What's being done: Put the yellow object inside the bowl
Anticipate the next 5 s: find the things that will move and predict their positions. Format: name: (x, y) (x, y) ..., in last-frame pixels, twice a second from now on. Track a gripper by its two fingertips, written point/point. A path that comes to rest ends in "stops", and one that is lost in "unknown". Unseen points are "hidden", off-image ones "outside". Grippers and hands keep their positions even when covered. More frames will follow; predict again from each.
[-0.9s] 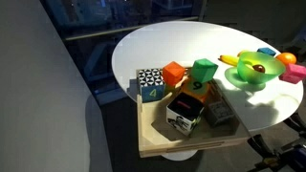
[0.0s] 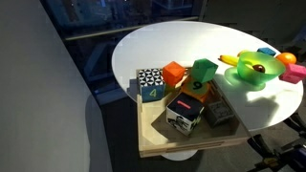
gripper: outside outside outside (283, 9)/(267, 13) (274, 24)/(259, 28) (272, 31)/(256, 35) (272, 31)/(256, 35) (267, 39)/(252, 43) (259, 46)/(244, 51) (258, 49)/(244, 54) (256, 52)/(242, 57)

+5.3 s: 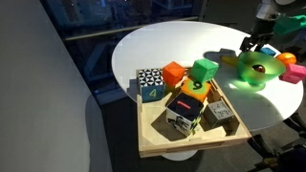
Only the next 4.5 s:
yellow lemon: (245, 56) (252, 52) (258, 47) (265, 42) (273, 46) (259, 55) (252, 59) stops
gripper: (255, 54)/(242, 58) (254, 51)/(244, 54) (259, 44)/(249, 47) (271, 41)/(261, 45) (282, 42)/(274, 47) (289, 42)/(278, 48) (303, 41)/(292, 46) outside/(302, 33) outside unknown

